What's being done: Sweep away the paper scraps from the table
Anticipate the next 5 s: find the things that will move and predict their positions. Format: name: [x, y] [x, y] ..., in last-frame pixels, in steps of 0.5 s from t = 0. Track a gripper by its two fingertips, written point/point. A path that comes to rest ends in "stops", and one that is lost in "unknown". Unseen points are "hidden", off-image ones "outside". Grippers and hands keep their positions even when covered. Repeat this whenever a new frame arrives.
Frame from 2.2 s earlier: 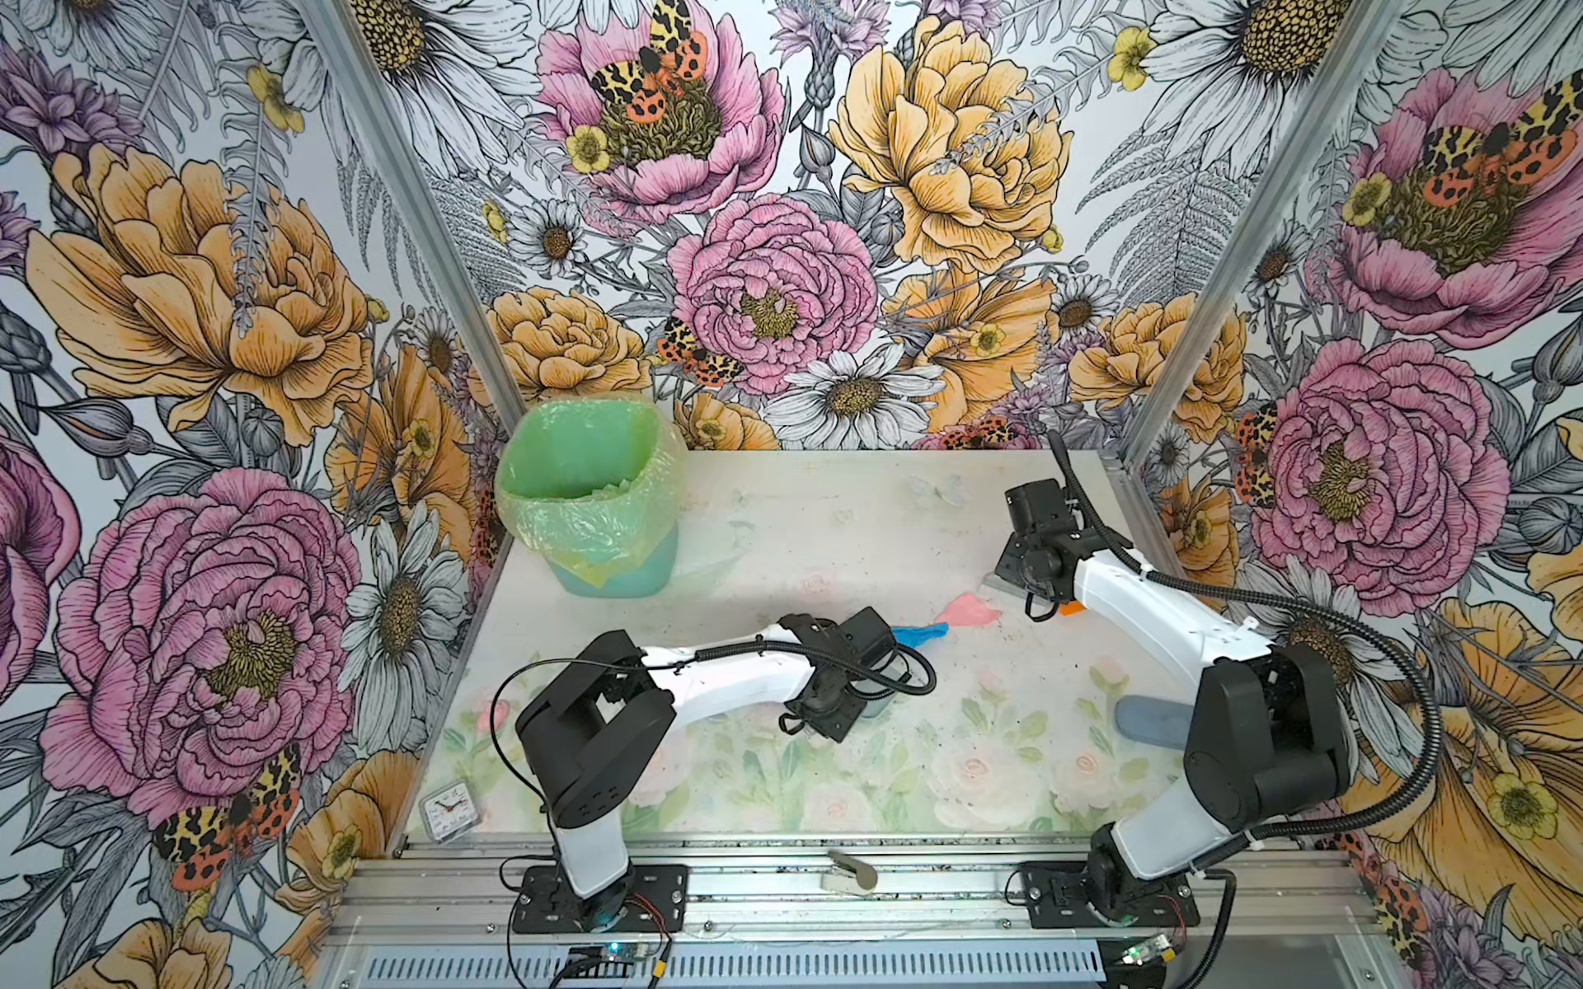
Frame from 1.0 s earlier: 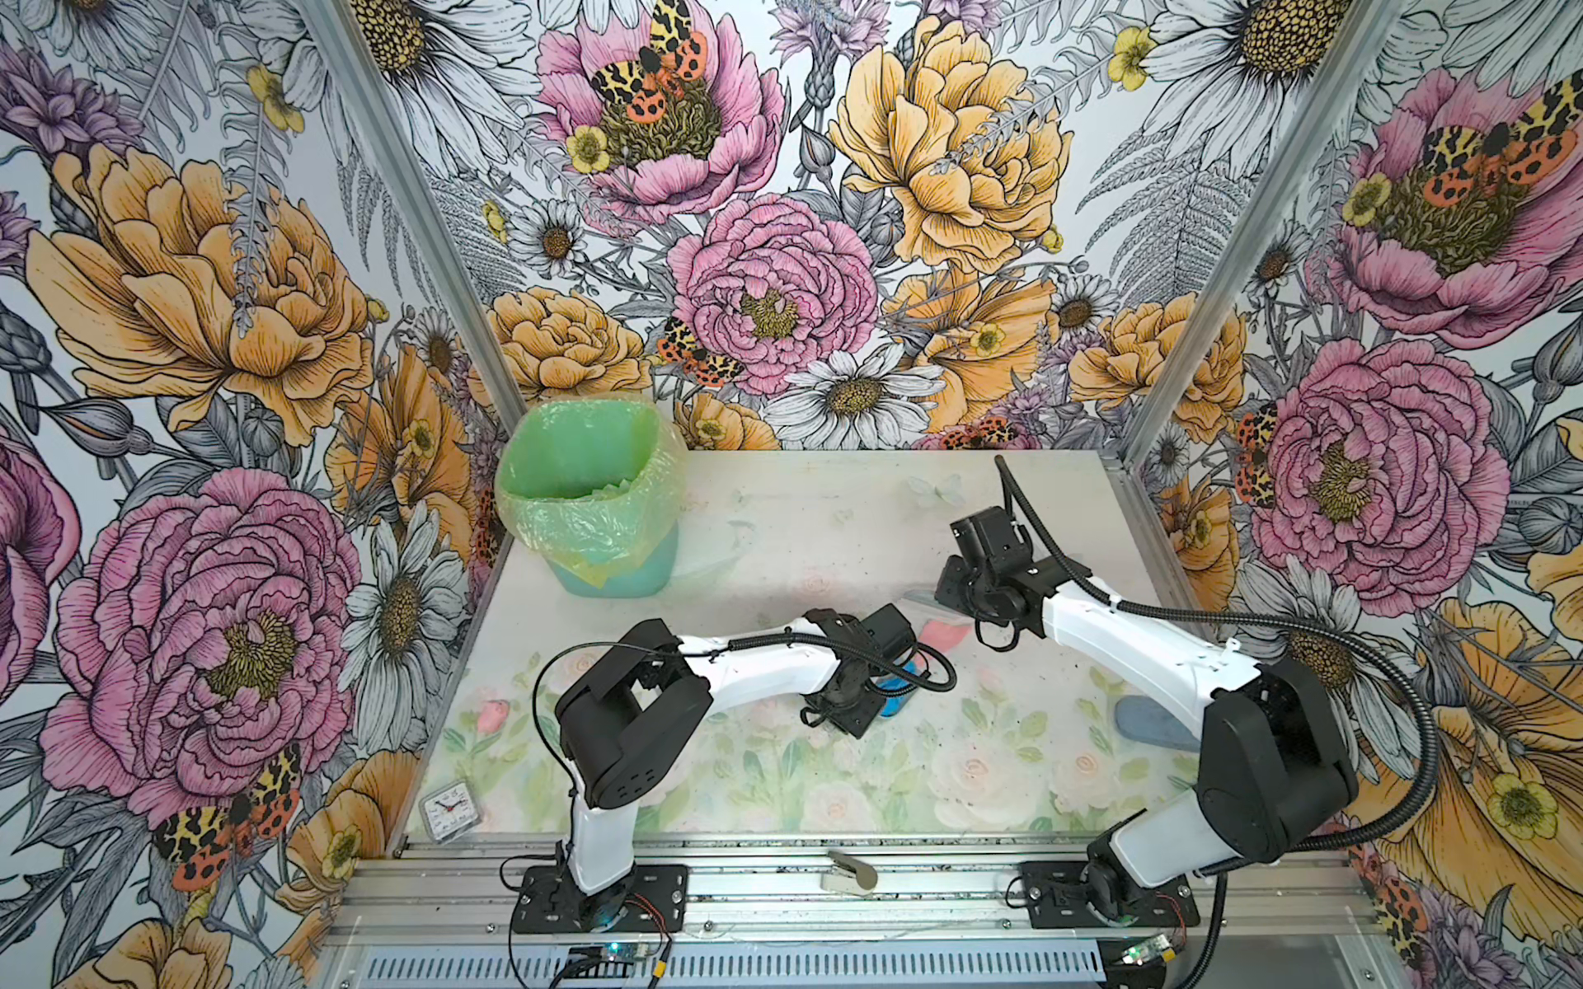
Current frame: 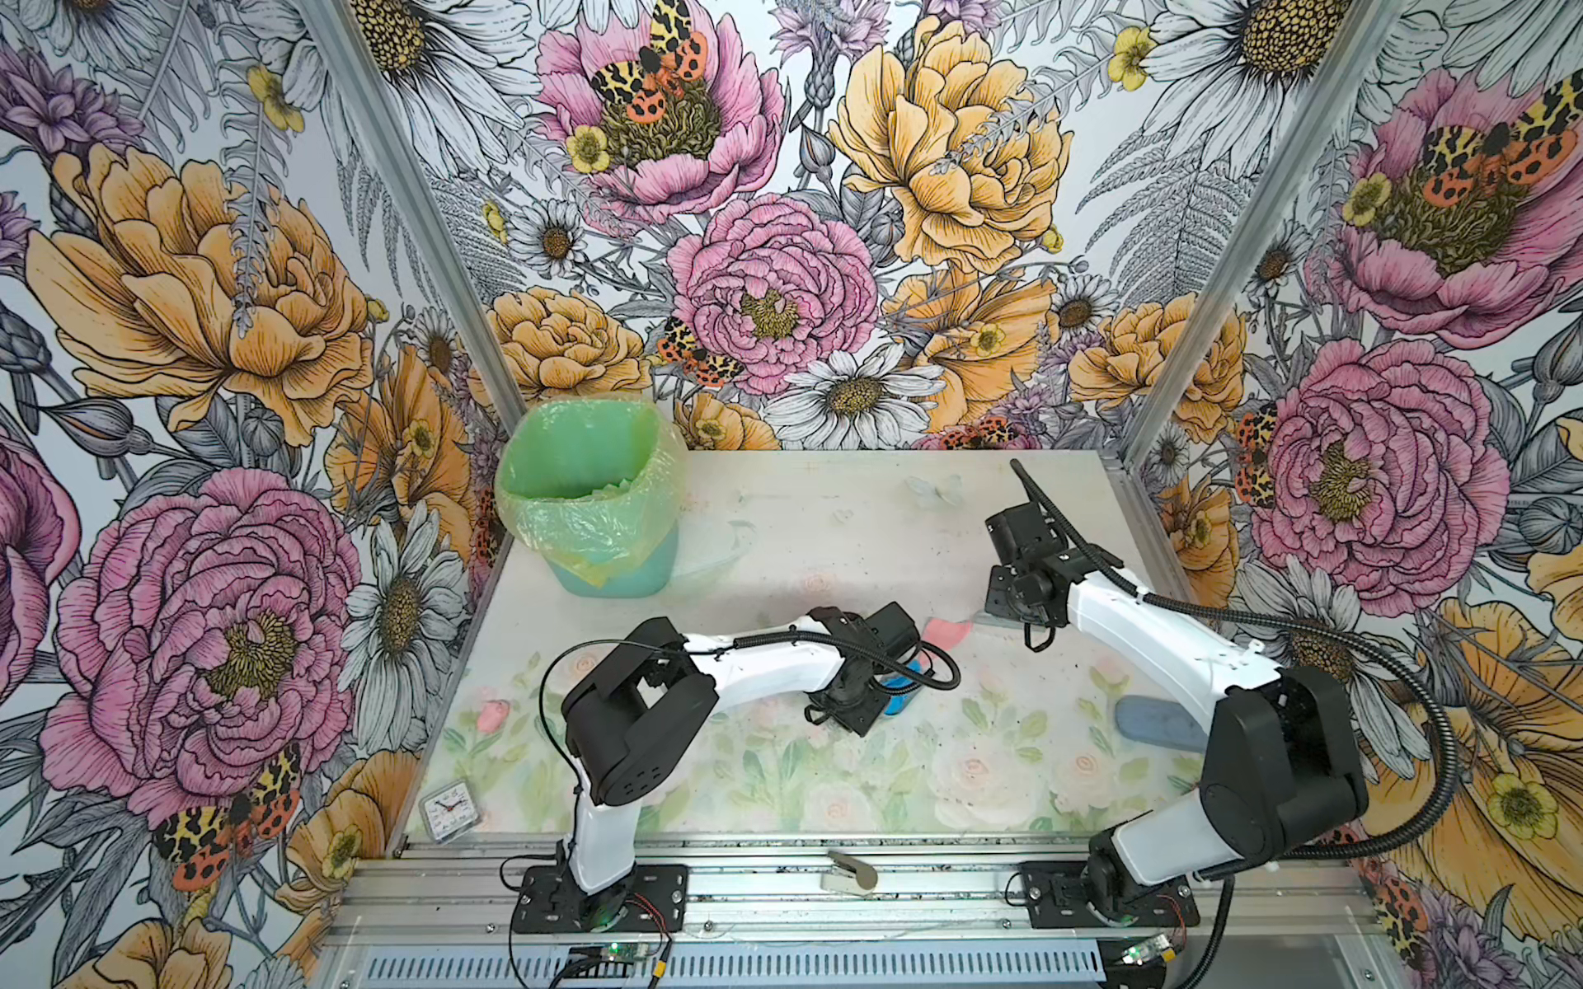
blue paper scrap: [900, 682] [900, 682] [903, 682] [905, 684] [906, 685] [908, 685] [910, 663] [890, 610] [848, 543] [787, 481] [708, 440]
pink paper scrap: [942, 635] [937, 638] hidden hidden hidden hidden hidden [873, 588] [834, 535] [771, 477] [681, 437]
grey-blue dustpan: [886, 675] [886, 675] [888, 675] [890, 677] [892, 677] [895, 677] [893, 661] [871, 612] [828, 543] [766, 485] [682, 443]
small grey-blue brush: [997, 613] [952, 613] [936, 613] [968, 606] [970, 612] [950, 626] [984, 566] [1004, 567] [1009, 575] stops
robot's left gripper: [846, 712]/[854, 719] [847, 713]/[856, 719] [850, 711]/[859, 718] [852, 712]/[861, 719] [855, 712]/[864, 719] [856, 711]/[865, 718] [856, 701]/[865, 708] [838, 641]/[848, 648] [799, 591]/[810, 596] [748, 525]/[760, 529] [667, 497]/[681, 498]
robot's right gripper: [1012, 601]/[1024, 603] [960, 601]/[972, 603] [942, 605]/[953, 607] [992, 569]/[1004, 573] [955, 614]/[967, 616] [948, 620]/[960, 622] [995, 545]/[1006, 550] [1020, 553]/[1032, 558] [1021, 562]/[1032, 566] stops

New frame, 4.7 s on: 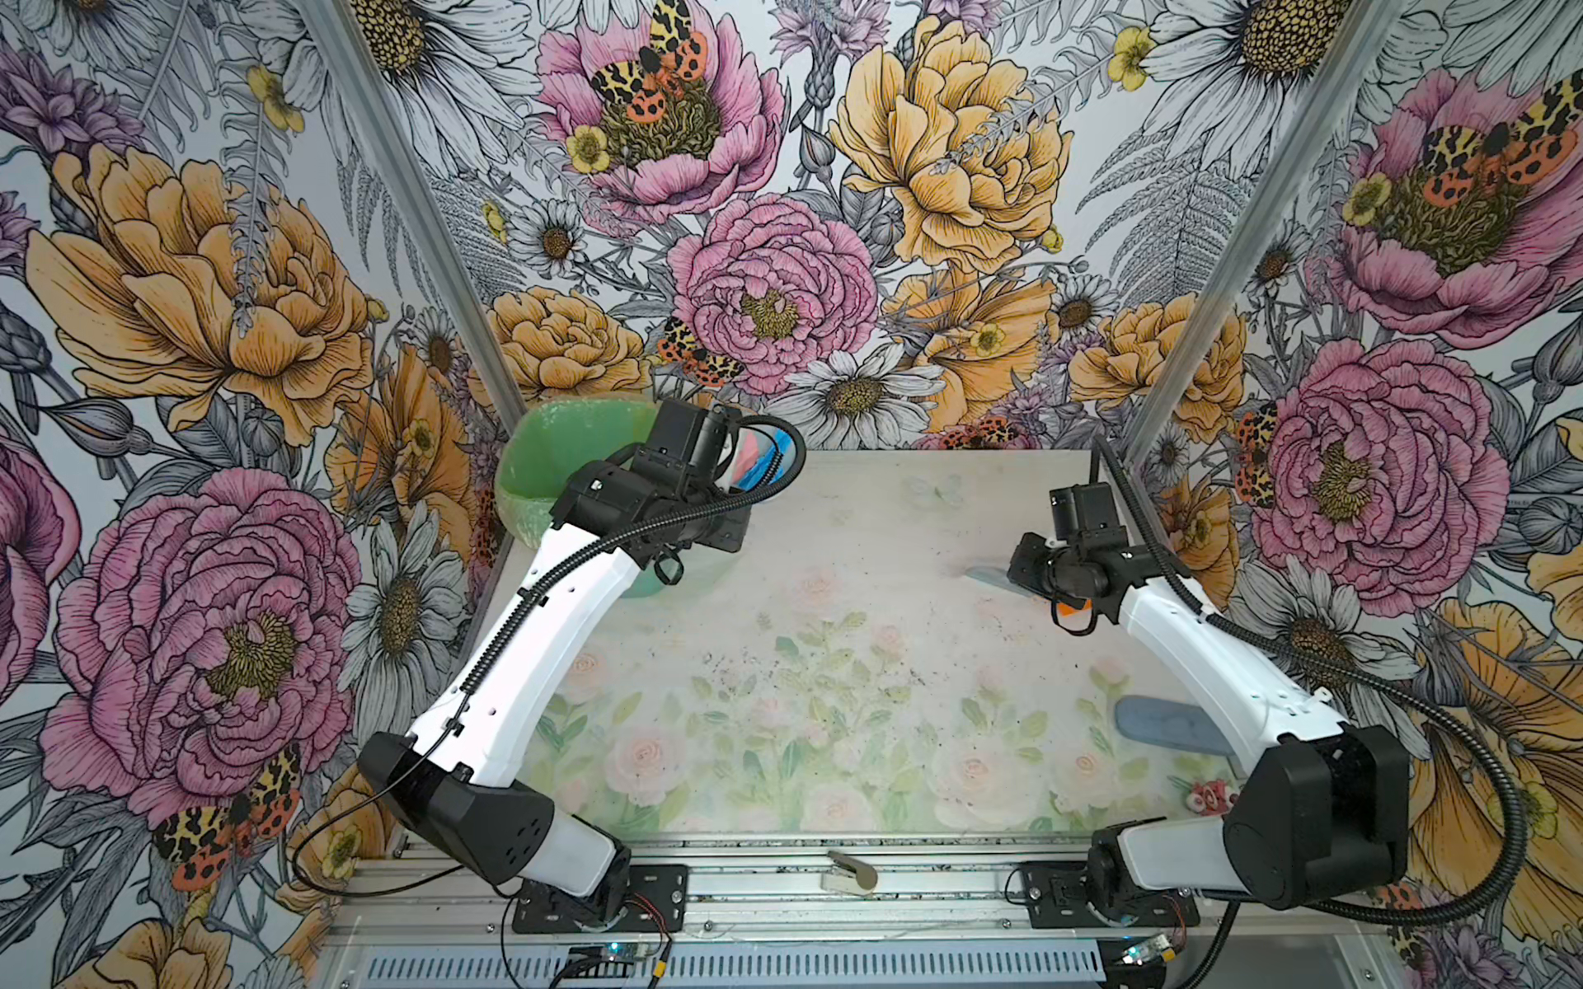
blue paper scrap: [762, 457] [672, 430] [632, 420] [619, 412] [614, 414] [610, 412] [607, 410] [604, 410] [599, 409] hidden hidden
pink paper scrap: [744, 455] [640, 426] [604, 416] [598, 418] [597, 424] [593, 423] [591, 423] hidden hidden hidden hidden
grey-blue dustpan: [740, 462] [646, 431] [615, 419] [610, 412] [606, 414] [602, 412] [602, 410] [606, 409] [608, 407] [602, 396] [597, 388]
robot's left gripper: [721, 512]/[733, 515] [637, 492]/[649, 492] [629, 482]/[640, 478] [617, 471]/[626, 466] [617, 474]/[625, 468] [617, 471]/[623, 464] [623, 465]/[628, 457] [629, 466]/[632, 458] [625, 461]/[625, 453] [621, 437]/[618, 428] [616, 421]/[610, 413]

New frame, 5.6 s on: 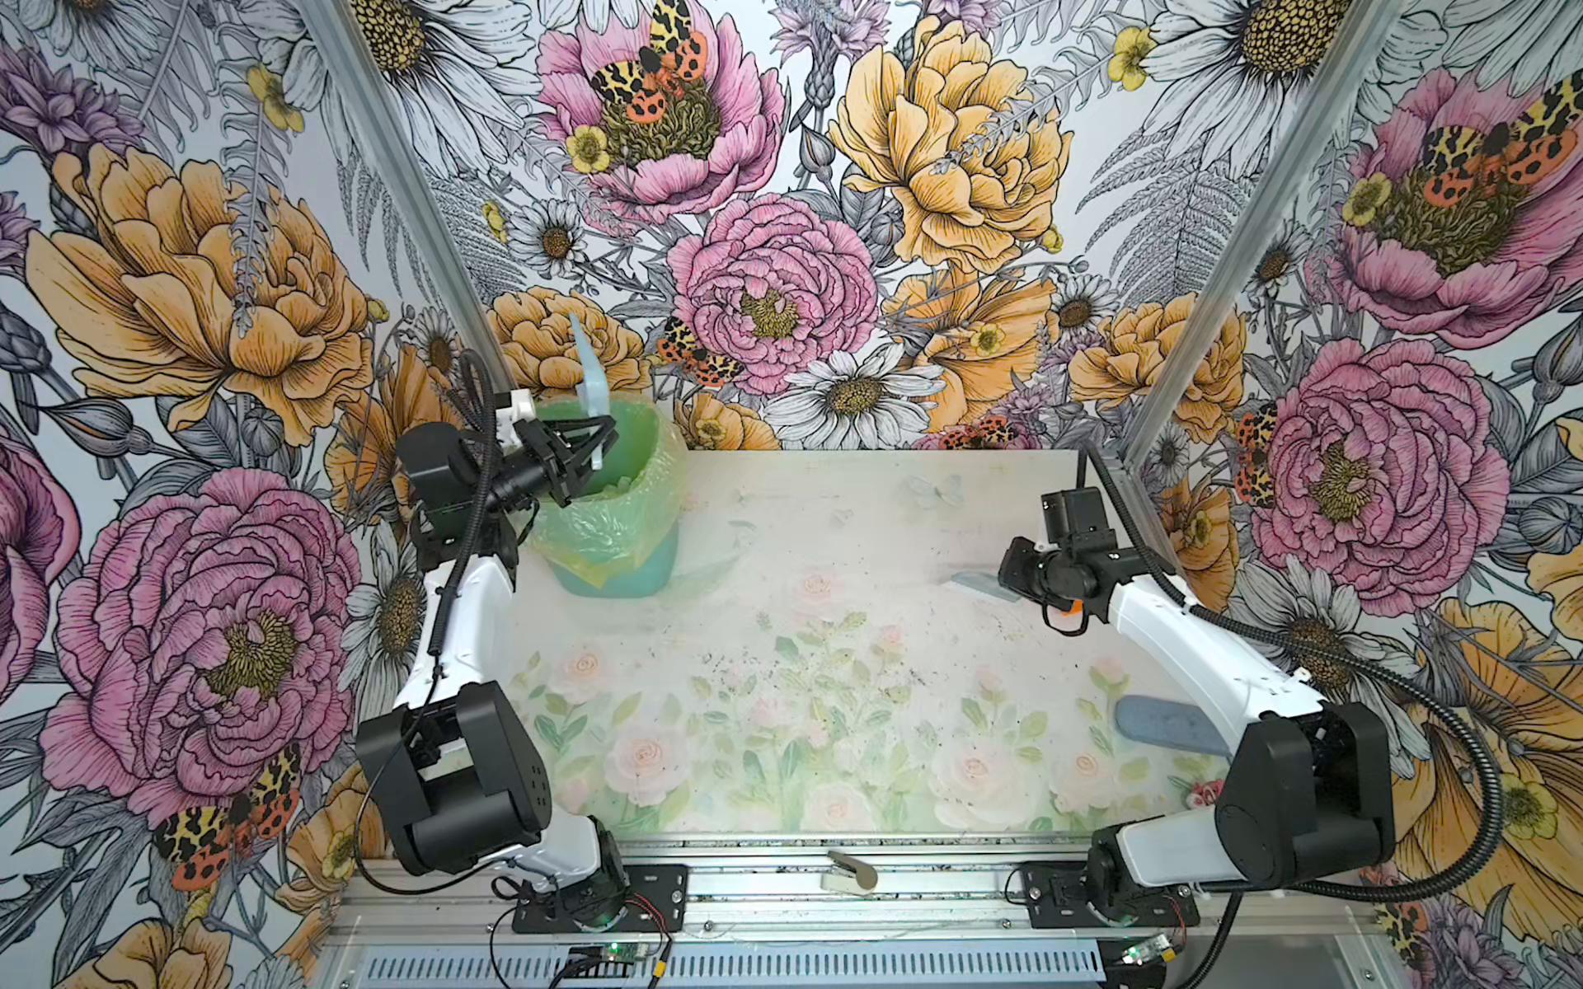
orange paper scrap: [1061, 588] [1061, 588] [1061, 588] [1061, 588] [1014, 584] [967, 579] [947, 587] [942, 591] [916, 588] [890, 586] [888, 587]
grey-blue dustpan: [591, 378] [617, 424] [692, 467] [794, 504] [815, 565] [836, 626] [839, 635] [843, 643] stops
small grey-blue brush: [997, 586] [1023, 563] [1057, 557] [1088, 571] [1041, 576] [994, 581] [1005, 569] [1025, 561] [988, 580] [957, 589] [949, 579]
robot's left gripper: [615, 432]/[613, 423] [638, 485]/[643, 477] [697, 498]/[706, 494] [777, 556]/[788, 557] [795, 622]/[805, 625] [805, 661]/[815, 664] [805, 673]/[815, 675] [814, 679]/[824, 682] stops
robot's right gripper: [1004, 571]/[1014, 576] [1035, 555]/[1047, 560] [1101, 539]/[1113, 545] [1107, 562]/[1118, 567] [1087, 572]/[1098, 577] [1003, 574]/[1014, 578] [1004, 550]/[1015, 554] [1045, 555]/[1056, 559] [994, 577]/[1005, 579] [968, 582]/[980, 584] [981, 545]/[992, 547]

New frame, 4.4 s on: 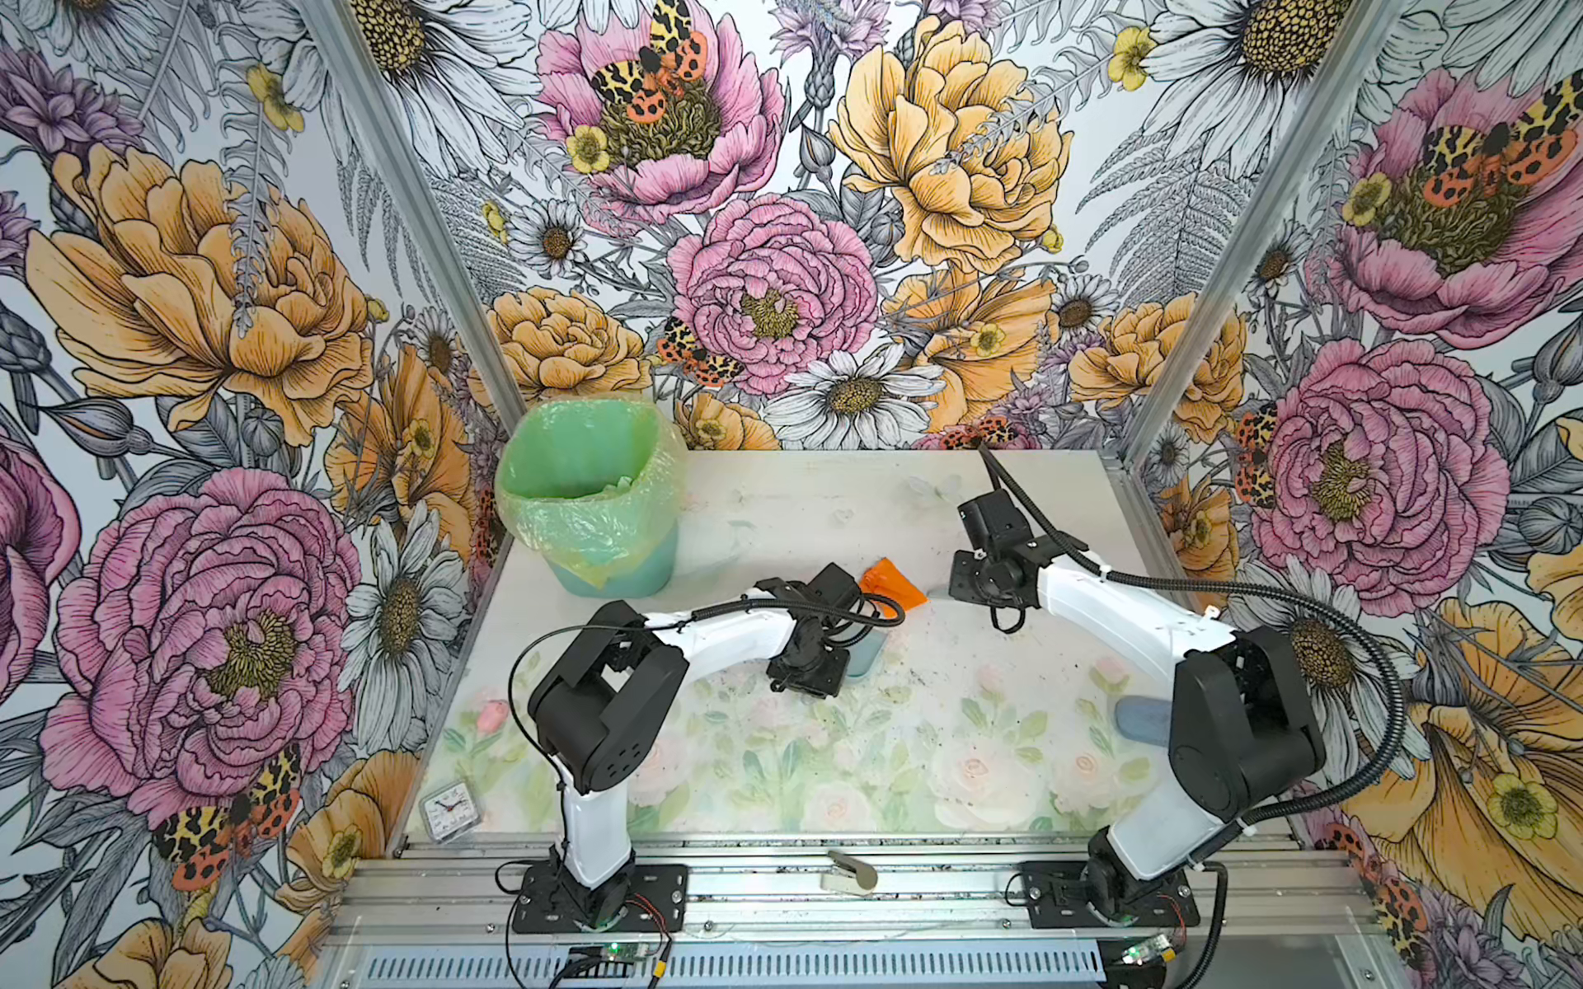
orange paper scrap: [890, 586] [889, 587] [886, 588] [867, 592] [859, 596] [856, 598] [850, 604] [845, 610] [844, 612] [839, 596] [806, 531]
grey-blue dustpan: [846, 648] [846, 648] [846, 648] [846, 648] [846, 648] [846, 648] [846, 648] [843, 642] [837, 633] [830, 608] [797, 540]
small grey-blue brush: [955, 591] [952, 581] [937, 570] [921, 572] [924, 564] [905, 522] [880, 560] [881, 568] [900, 551] [921, 535] [944, 529]
robot's left gripper: [816, 688]/[826, 691] [815, 688]/[825, 691] [814, 688]/[824, 690] [814, 688]/[825, 691] [814, 687]/[824, 690] [814, 688]/[824, 690] [814, 687]/[825, 690] [816, 686]/[826, 689] [814, 683]/[825, 686] [812, 658]/[822, 660] [788, 582]/[799, 583]
robot's right gripper: [968, 584]/[979, 586] [986, 542]/[998, 544] [949, 556]/[960, 557] [923, 571]/[934, 572] [926, 579]/[937, 579] [915, 508]/[925, 508] [877, 540]/[887, 539] [870, 586]/[881, 585] [884, 585]/[895, 584] [937, 515]/[948, 516] [959, 523]/[970, 524]

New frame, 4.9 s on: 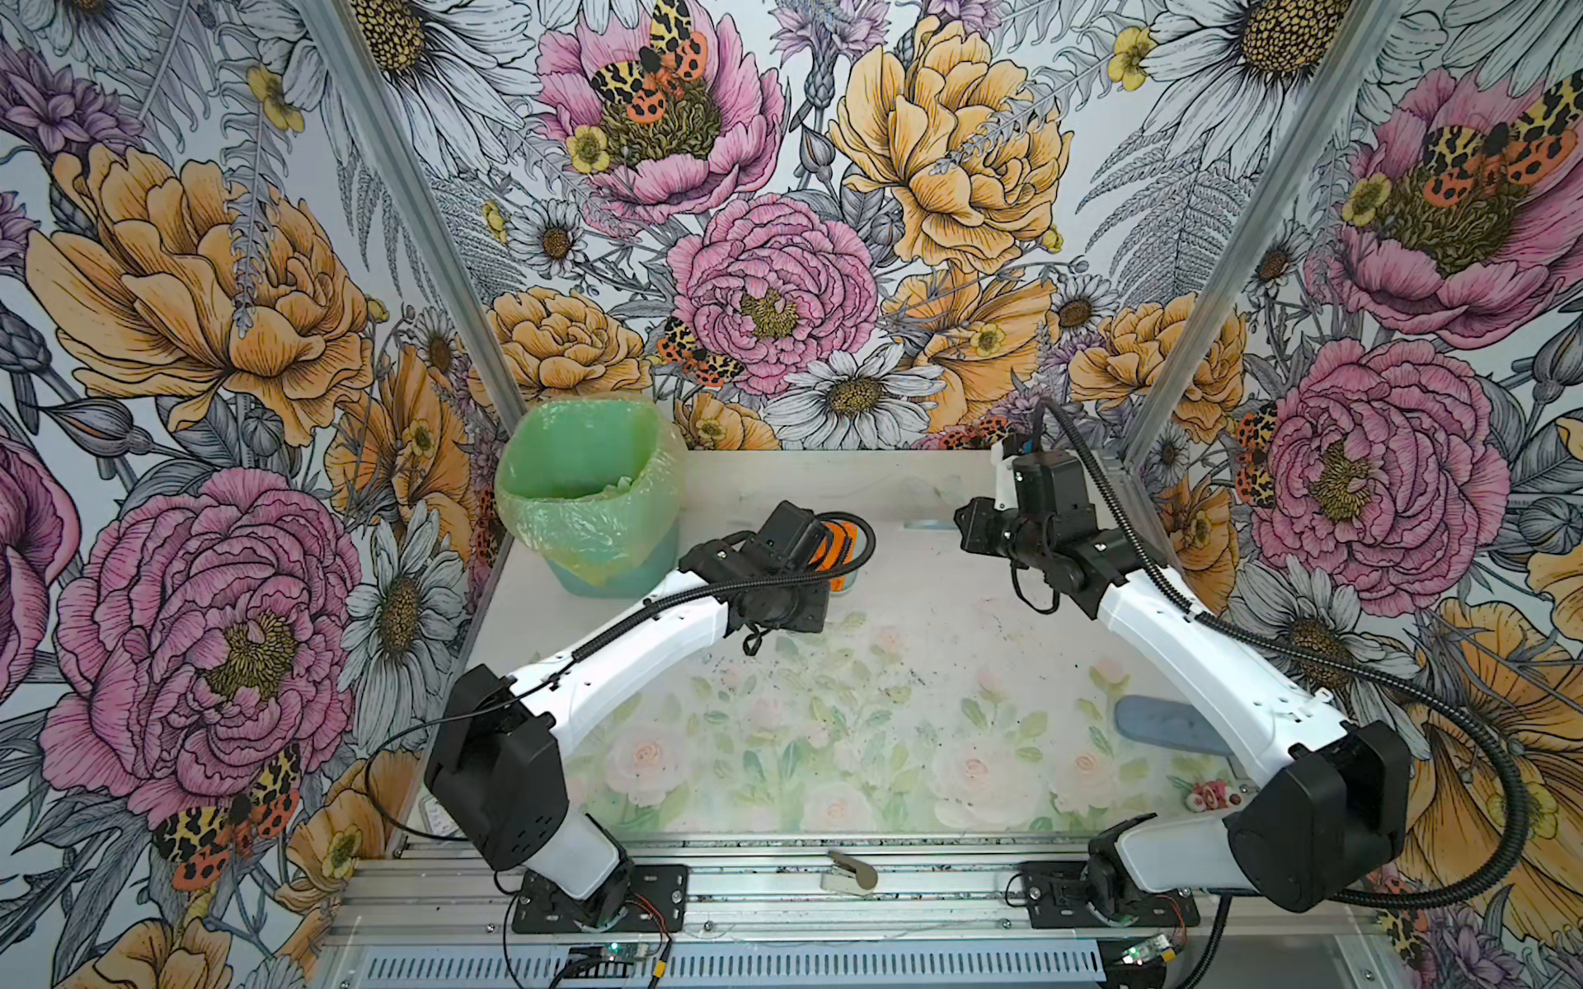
orange paper scrap: [829, 549] [744, 482] [668, 456] [587, 443] [546, 434] [527, 425] hidden hidden hidden [544, 415] [540, 418]
grey-blue dustpan: [819, 559] [737, 487] [669, 461] [586, 450] [543, 439] [523, 432] [528, 427] [539, 425] [539, 420] stops
small grey-blue brush: [945, 524] [942, 541] [939, 547] [938, 555] [937, 557] [932, 559] [927, 564] stops
robot's left gripper: [802, 607]/[813, 608] [735, 543]/[746, 543] [677, 509]/[689, 507] [577, 502]/[590, 499] [534, 501]/[548, 498] [532, 491]/[547, 490] [533, 498]/[546, 499] [539, 492]/[552, 494] [530, 479]/[542, 483] [526, 473]/[537, 478] [516, 474]/[527, 481]
robot's right gripper: [958, 516]/[969, 517] [955, 530]/[966, 532] [953, 536]/[964, 538] [953, 542]/[964, 544] [950, 547]/[960, 549] [943, 549]/[954, 550] [939, 554]/[950, 556] stops

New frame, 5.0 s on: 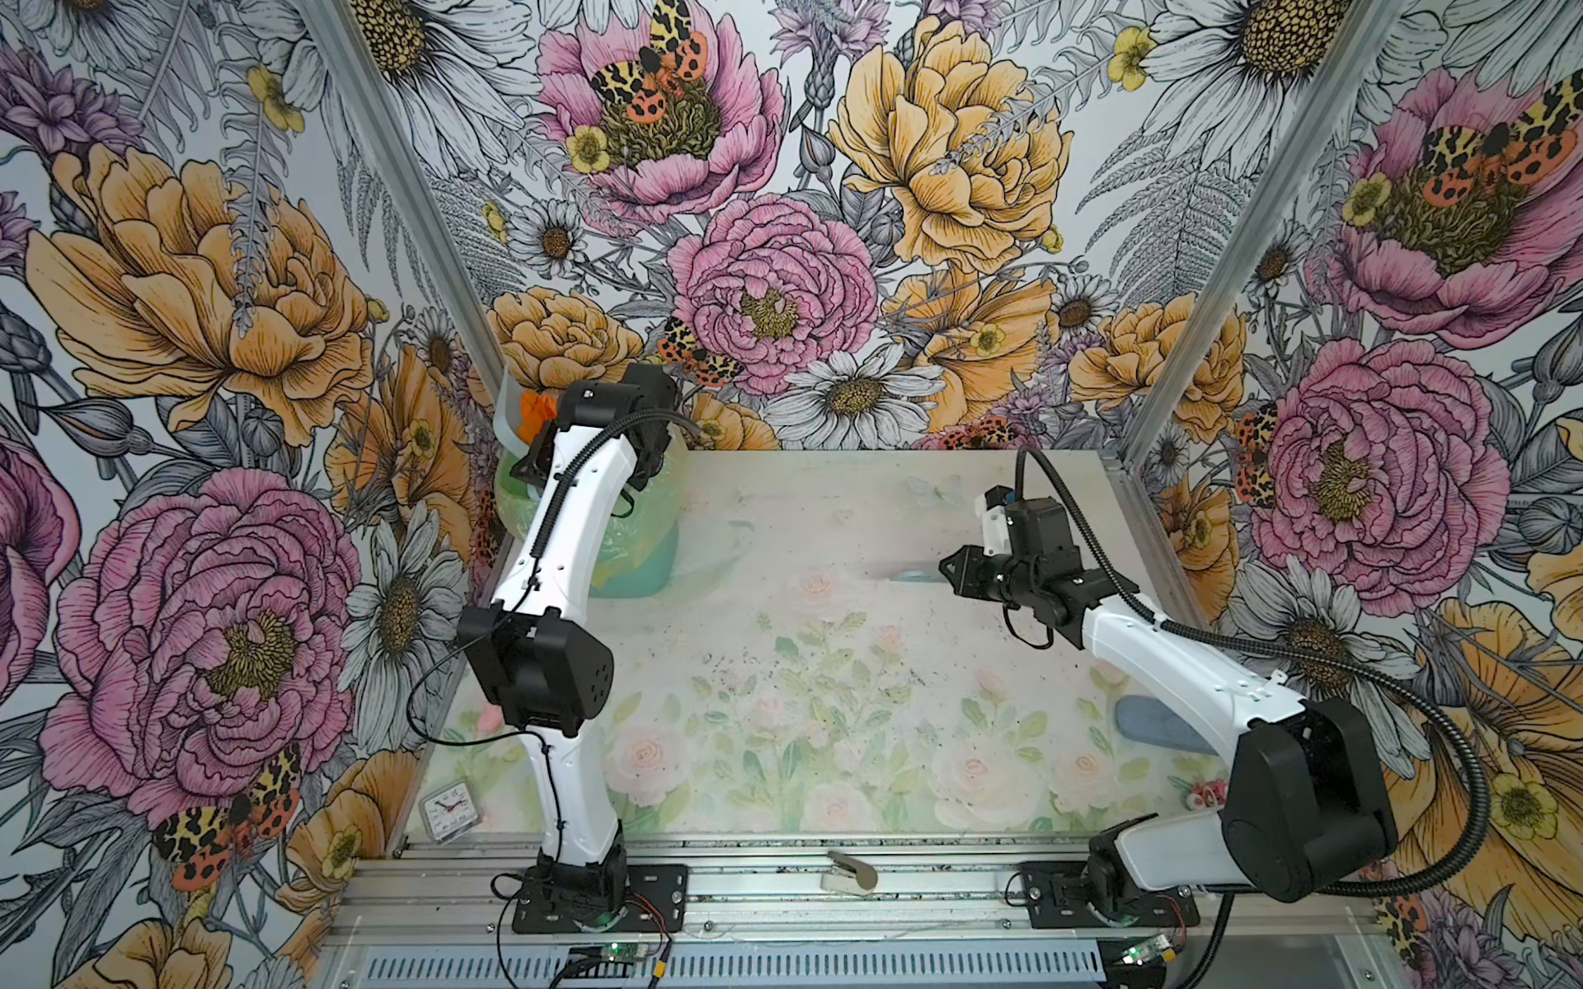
grey-blue dustpan: [527, 415] [519, 415] [516, 412] [526, 409] [545, 405] [596, 392] [677, 407] [771, 486] [813, 527] [839, 551] [843, 561]
small grey-blue brush: [930, 576] [935, 579] [941, 581] [946, 583] [949, 583] [955, 578] [973, 545] [992, 507] [993, 506] [986, 529] [974, 546]
robot's left gripper: [515, 474]/[526, 480] [506, 471]/[516, 479] [507, 460]/[515, 469] [519, 456]/[526, 465] [525, 455]/[534, 463] [563, 445]/[574, 452] [666, 466]/[678, 471] [755, 539]/[766, 542] [796, 568]/[809, 569] [821, 600]/[832, 601] [821, 610]/[836, 611]
robot's right gripper: [944, 565]/[953, 567] [951, 568]/[961, 570] [957, 570]/[967, 572] [962, 574]/[972, 577] [963, 573]/[972, 576] [966, 569]/[975, 572] [989, 537]/[1000, 539] [1009, 502]/[1021, 503] [1010, 503]/[1021, 505] [1004, 525]/[1015, 528] [983, 544]/[994, 546]

